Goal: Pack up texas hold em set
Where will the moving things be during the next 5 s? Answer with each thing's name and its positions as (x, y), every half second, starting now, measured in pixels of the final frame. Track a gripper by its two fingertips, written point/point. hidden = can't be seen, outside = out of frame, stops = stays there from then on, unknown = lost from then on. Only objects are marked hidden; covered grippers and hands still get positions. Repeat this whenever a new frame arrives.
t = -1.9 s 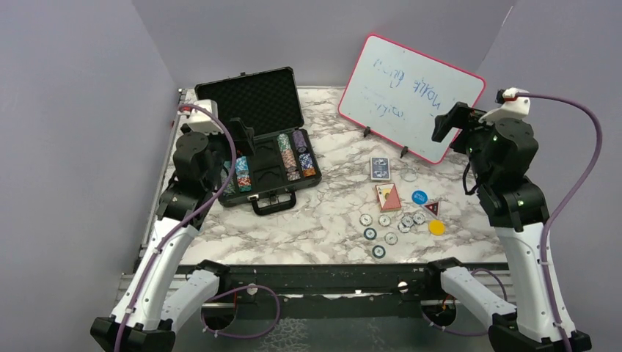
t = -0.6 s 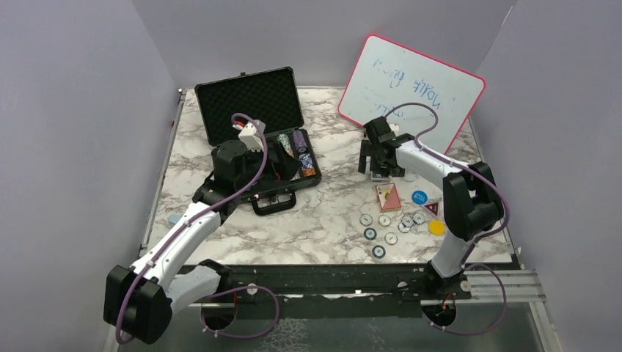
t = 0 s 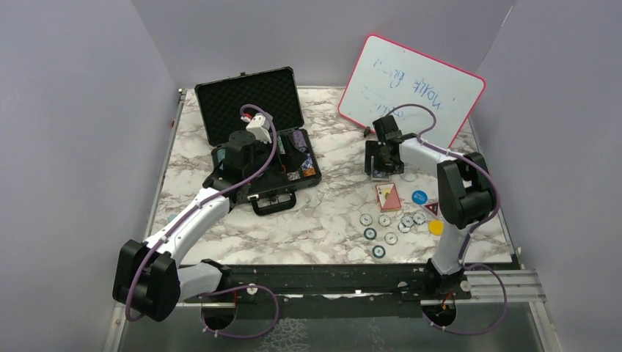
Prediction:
blue card deck: (380, 169) (366, 160) (328, 163) (316, 166) (300, 154) (280, 143) (267, 142) (262, 142) (261, 147) stops
robot's left gripper: (285, 155)/(307, 156) (286, 153)/(304, 143) (303, 159)/(316, 149) (314, 166)/(317, 163) (308, 157)/(310, 155) (259, 135)/(262, 133) (253, 140)/(256, 137) (256, 139)/(259, 136) (249, 151)/(262, 142) (247, 148)/(251, 146) (251, 148)/(252, 147)
robot's right gripper: (368, 172)/(388, 173) (357, 165)/(373, 164) (324, 172)/(332, 161) (318, 183)/(324, 170) (317, 183)/(326, 163) (321, 178)/(337, 164) (318, 178)/(331, 165) (317, 180)/(328, 168) (317, 180)/(328, 168) (316, 181)/(328, 169) (318, 176)/(334, 167)

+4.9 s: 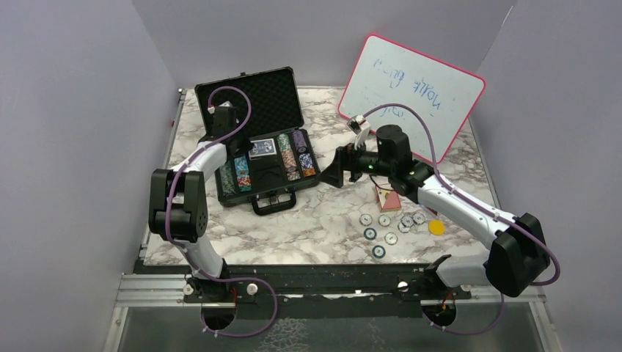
red card deck: (388, 197) (388, 197) (388, 197) (388, 197) (386, 196) (369, 187) (339, 177) (320, 176) (301, 167) (273, 162) (266, 168)
robot's left gripper: (250, 147)/(252, 146) (250, 149)/(253, 147) (248, 130)/(264, 126) (256, 131)/(277, 129) (268, 130)/(286, 129) (276, 136)/(294, 132) (309, 162)/(322, 156) (317, 177)/(320, 175) (307, 171)/(309, 169) (264, 161)/(267, 159) (264, 168)/(268, 165)
robot's right gripper: (317, 177)/(332, 167) (330, 170)/(353, 166) (364, 168)/(392, 170) (375, 192)/(402, 195) (373, 200)/(396, 201) (368, 195)/(385, 194) (328, 184)/(341, 175) (320, 191)/(330, 178) (317, 183)/(335, 165) (325, 177)/(347, 166) (326, 177)/(348, 168)

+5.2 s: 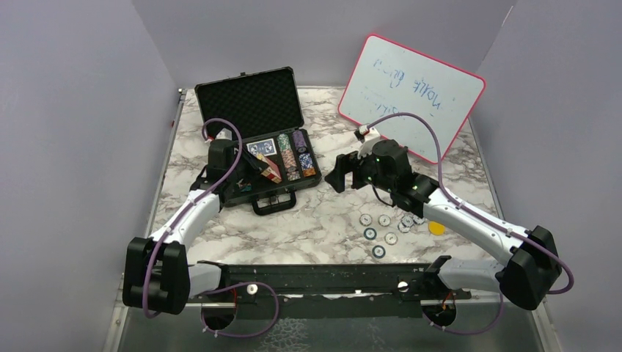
robot's left gripper: (266, 168)/(269, 165) (262, 177)/(272, 170) (244, 176)/(260, 168) (253, 176)/(256, 174) (258, 176)/(261, 175) (251, 174)/(262, 171) (256, 177)/(260, 176) (251, 170)/(261, 167) (253, 163)/(271, 159) (265, 166)/(283, 164) (265, 162)/(283, 160)
robot's right gripper: (326, 177)/(348, 168) (326, 177)/(348, 168) (326, 178)/(348, 169) (326, 177)/(348, 168) (328, 175)/(351, 167) (345, 173)/(371, 171) (353, 175)/(378, 176) (396, 174)/(420, 187) (428, 189)/(447, 210) (427, 202)/(445, 221) (416, 200)/(433, 214)

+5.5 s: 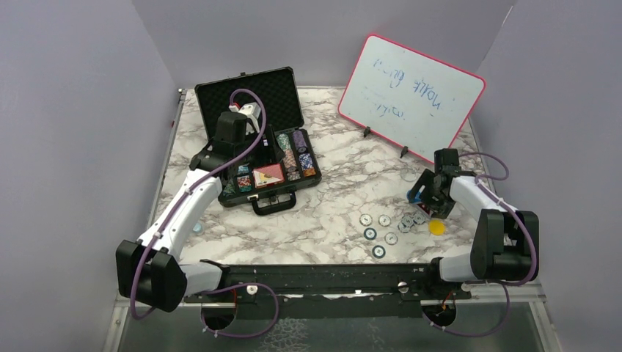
black and red triangular button: (427, 207) (425, 206) (421, 200) hidden hidden hidden hidden hidden (261, 145) stops
robot's left gripper: (267, 156)/(285, 154) (269, 153)/(286, 151) (269, 151)/(287, 148) (267, 145)/(284, 141) (238, 153)/(255, 142) (219, 164)/(237, 151) (220, 170)/(238, 156) (210, 159)/(229, 146) (205, 140)/(226, 129) (218, 137)/(239, 128) (226, 137)/(247, 129)
robot's right gripper: (411, 201)/(431, 215) (412, 202)/(431, 213) (411, 199)/(428, 207) (378, 167)/(396, 172) (294, 159)/(312, 158) (260, 154)/(277, 149) (252, 150)/(269, 143) (248, 151)/(270, 141) (326, 135)/(352, 135) (387, 169)/(412, 177) (396, 171)/(419, 180)

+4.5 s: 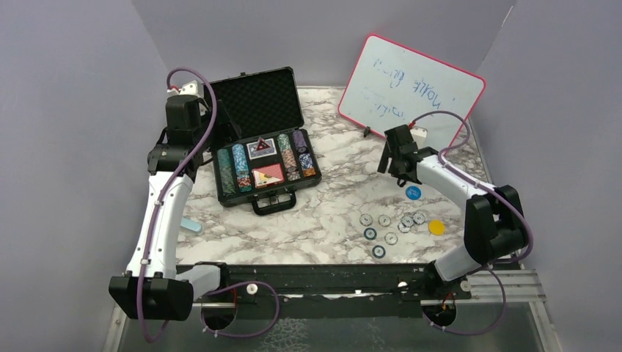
robot's left gripper: (218, 137)/(239, 128) (226, 137)/(247, 128) (230, 130)/(248, 122) (229, 131)/(248, 123) (227, 141)/(246, 133) (217, 140)/(237, 132) (210, 135)/(232, 127) (210, 134)/(232, 126) (222, 132)/(244, 126) (232, 132)/(253, 127) (236, 134)/(256, 130)
robot's right gripper: (387, 169)/(412, 177) (396, 171)/(419, 180) (398, 170)/(419, 179) (400, 172)/(414, 177) (333, 163)/(349, 163) (275, 172)/(289, 168) (262, 172)/(278, 168) (260, 173)/(280, 167) (344, 148)/(367, 151) (397, 178)/(419, 189) (403, 188)/(422, 200)

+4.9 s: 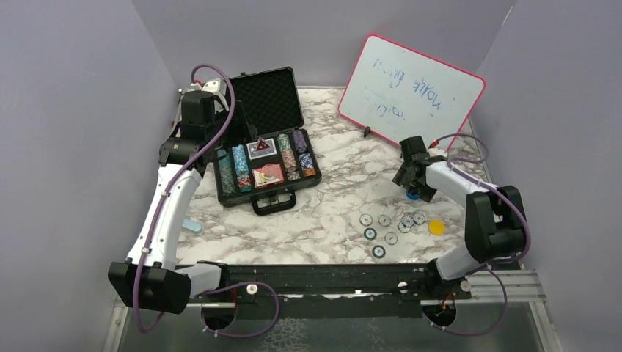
blue round button: (413, 193) (411, 192) (409, 189) hidden hidden hidden hidden hidden (259, 147) hidden hidden
robot's left gripper: (236, 134)/(256, 130) (236, 134)/(257, 129) (237, 134)/(257, 129) (237, 135)/(257, 131) (220, 138)/(241, 131) (208, 153)/(230, 141) (210, 163)/(230, 150) (213, 164)/(233, 151) (215, 162)/(235, 150) (243, 151)/(264, 145) (269, 154)/(288, 153)
robot's right gripper: (402, 185)/(422, 197) (403, 187)/(418, 196) (405, 187)/(416, 193) (371, 173)/(384, 176) (307, 164)/(320, 163) (266, 150)/(279, 147) (253, 149)/(266, 145) (252, 150)/(267, 144) (253, 144)/(273, 137) (305, 152)/(328, 152) (362, 209)/(384, 214)

